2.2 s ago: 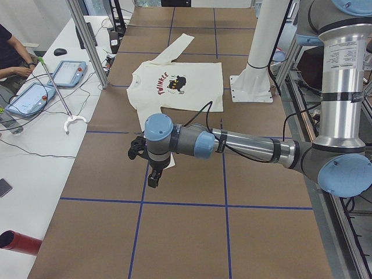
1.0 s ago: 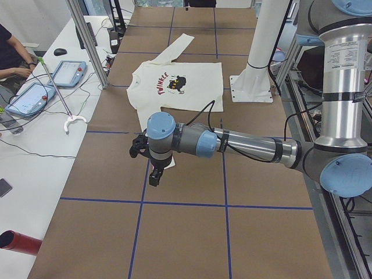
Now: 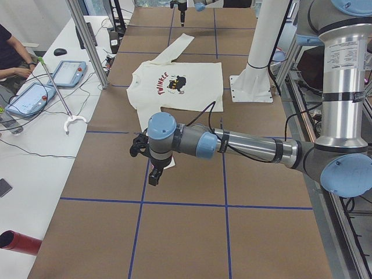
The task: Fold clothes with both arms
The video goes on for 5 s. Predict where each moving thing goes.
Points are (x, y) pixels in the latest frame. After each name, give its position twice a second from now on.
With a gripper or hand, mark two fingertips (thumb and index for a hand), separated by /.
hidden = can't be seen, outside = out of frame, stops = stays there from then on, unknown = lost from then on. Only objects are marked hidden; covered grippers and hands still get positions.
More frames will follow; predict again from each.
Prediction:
robot's left gripper: (156, 182)/(165, 164) (156, 183)/(165, 165) (156, 183)/(165, 164) (156, 182)/(165, 164) (156, 182)/(165, 163) (155, 178)/(164, 160) (153, 176)/(162, 158) (152, 175)/(162, 157) (152, 174)/(162, 157) (155, 174)/(160, 157) (155, 178)/(157, 163)
robot's right gripper: (183, 27)/(184, 23) (180, 36)/(181, 32) (183, 37)/(183, 33) (185, 36)/(185, 35) (184, 35)/(184, 35) (174, 38)/(174, 38) (163, 52)/(163, 52) (164, 80)/(164, 80) (166, 94)/(167, 93) (163, 87)/(168, 84) (165, 63)/(170, 61)

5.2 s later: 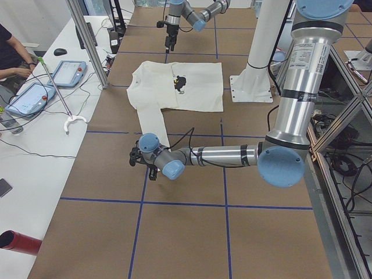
robot's left gripper: (155, 177)/(157, 163) (157, 174)/(159, 161) (158, 170)/(159, 165) (157, 163)/(157, 163) (154, 170)/(155, 163) (154, 171)/(156, 160) (156, 171)/(158, 163) (158, 164)/(158, 163) (161, 145)/(161, 145) (165, 100)/(165, 100) (164, 63)/(164, 63)
robot's right gripper: (167, 54)/(172, 52) (171, 48)/(174, 45) (171, 47)/(175, 45) (171, 47)/(175, 45) (172, 47)/(175, 44) (172, 46)/(176, 44) (173, 46)/(176, 43) (173, 46)/(176, 43) (173, 45)/(176, 43) (173, 35)/(176, 33) (174, 24)/(176, 22)

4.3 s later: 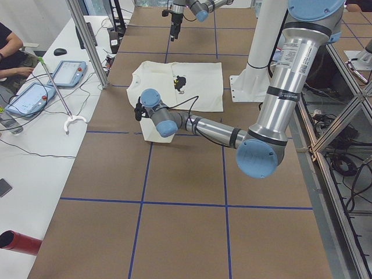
cream long-sleeve shirt: (173, 92) (174, 89) (176, 87) stops
human hand on the left: (29, 68)/(33, 71) (29, 69)/(33, 72) (29, 69)/(33, 72) (26, 71)/(30, 73) (15, 74)/(18, 76) (5, 77)/(8, 79) (18, 73)/(20, 76) (29, 69)/(31, 73) (28, 68)/(30, 73) (27, 68)/(29, 72) (23, 68)/(25, 73)
human hand on the right: outside outside outside (1, 66)/(2, 70) outside outside outside (38, 56)/(41, 59) (34, 62)/(37, 65) (31, 67)/(33, 70) (29, 70)/(31, 73)
robot's left gripper: (162, 123)/(162, 123) (165, 79)/(165, 79) (169, 57)/(169, 57) (176, 54)/(175, 54) (177, 53)/(177, 49) (179, 53)/(177, 43) (181, 62)/(180, 50) (180, 65)/(179, 54) (178, 67)/(178, 55) stops
robot's right gripper: (172, 42)/(176, 40) (174, 28)/(176, 26) (175, 23)/(177, 21) (176, 23)/(178, 21) (177, 23)/(179, 21) (183, 29)/(186, 27) (197, 49)/(202, 46) (212, 62)/(218, 59) (217, 66)/(222, 62) stops

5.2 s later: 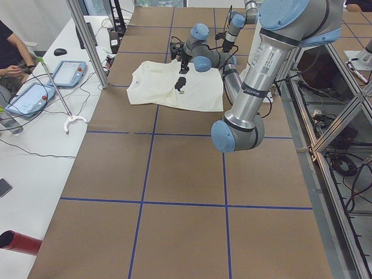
human hand on the left: (20, 69)/(23, 74) (16, 73)/(19, 78) (12, 78)/(15, 82) (10, 80)/(13, 84) (10, 80)/(13, 84) (12, 80)/(15, 85) (15, 80)/(17, 85) stops
human hand on the right: (28, 70)/(30, 73) (32, 65)/(35, 68) (37, 60)/(40, 63) (40, 57)/(43, 59) (42, 54)/(45, 57) (43, 54)/(46, 56) (42, 55)/(45, 57) stops
robot's left gripper: (180, 73)/(179, 61) (202, 100)/(199, 91) (218, 107)/(214, 100) (223, 110)/(220, 104) (224, 111)/(221, 106) (223, 111)/(221, 108) (223, 106)/(223, 106) (229, 101)/(228, 100) (234, 95)/(234, 95) (221, 84)/(221, 84) (190, 88)/(190, 88)
robot's right gripper: (220, 63)/(220, 63) (220, 61)/(221, 61) (220, 60)/(221, 60) (221, 61)/(221, 60) (221, 61)/(221, 61) (221, 61)/(221, 61) (221, 60)/(221, 60) (224, 58)/(224, 57) (225, 54)/(225, 54) (214, 51)/(214, 51) (190, 49)/(190, 49)

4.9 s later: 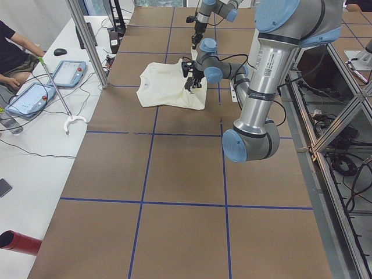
cream long-sleeve shirt: (174, 84) (169, 83) (165, 83) stops
robot's left gripper: (193, 88)/(193, 87) (168, 91)/(168, 91) (156, 98)/(156, 98) (152, 101)/(151, 100) (149, 103)/(149, 103) (148, 104)/(148, 104) (148, 100)/(147, 97) (149, 98)/(148, 91) stops
robot's right gripper: (193, 50)/(193, 50) (168, 51)/(168, 51) (158, 54)/(158, 53) (156, 57)/(156, 57) (156, 58)/(156, 58) (155, 60)/(155, 59) (155, 60)/(158, 58) (170, 58)/(174, 55) (178, 61)/(183, 59) (182, 63)/(188, 61) (185, 62)/(189, 61)

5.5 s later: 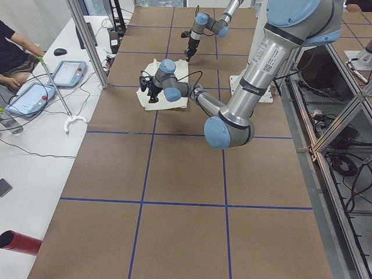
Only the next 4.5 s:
cream long-sleeve shirt: (164, 85) (176, 79) (187, 74) (203, 71) (208, 70) (208, 70) (208, 70) (203, 72) (190, 79) (184, 82)
robot's left gripper: (150, 102)/(149, 96) (150, 102)/(149, 95) (155, 89)/(154, 81) (169, 80)/(167, 72) (191, 83)/(187, 75) (204, 92)/(200, 85) (204, 94)/(201, 88) (196, 92)/(195, 91) (169, 96)/(169, 96) (139, 91)/(138, 90)
robot's right gripper: (187, 62)/(188, 62) (190, 58)/(190, 58) (220, 52)/(220, 52) (245, 54)/(246, 53) (221, 50)/(226, 47) (193, 51)/(199, 49) (186, 53)/(193, 51) stops

